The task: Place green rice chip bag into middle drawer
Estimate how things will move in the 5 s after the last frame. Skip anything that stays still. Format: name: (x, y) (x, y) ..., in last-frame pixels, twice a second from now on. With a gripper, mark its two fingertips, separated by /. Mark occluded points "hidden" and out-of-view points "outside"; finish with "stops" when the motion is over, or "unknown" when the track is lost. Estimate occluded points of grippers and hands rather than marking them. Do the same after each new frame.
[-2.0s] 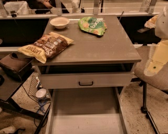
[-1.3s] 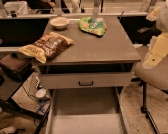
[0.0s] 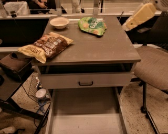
robot gripper: (126, 30)/(123, 27) (104, 27)/(102, 24) (88, 27)/(86, 25) (84, 30)/(82, 27) (82, 30)/(80, 27) (80, 29)/(79, 26) (81, 27)/(80, 25) (83, 29)/(83, 25) (85, 31)/(86, 26) (86, 30)/(86, 27) (87, 30)/(86, 27)

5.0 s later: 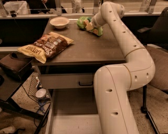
green rice chip bag: (90, 26) (90, 26) (97, 19) (111, 9) (130, 1) (137, 13) (144, 26) (144, 30) (145, 43) (149, 61) (157, 78)
robot gripper: (87, 30)/(86, 27) (87, 30)/(86, 27) (94, 23)/(94, 20) (107, 12)/(107, 10) (124, 3)/(124, 0) (132, 16)/(132, 13) (140, 30)/(139, 27) (140, 34)/(139, 31) (140, 46)/(140, 43) (144, 63)/(144, 60) (154, 80)/(154, 77)

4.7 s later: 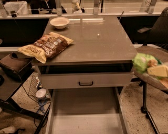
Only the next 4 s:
green rice chip bag: (153, 70) (159, 82) (149, 92) (132, 100) (120, 107) (112, 110) (107, 111) (106, 113) (104, 118)
robot gripper: (148, 72)/(148, 69) (157, 85)/(157, 81) (146, 94)/(146, 91) (129, 102)/(129, 99) (117, 109)/(117, 106) (110, 112)/(109, 109) (104, 113)/(104, 110) (104, 113)/(103, 110) (103, 114)/(103, 110)

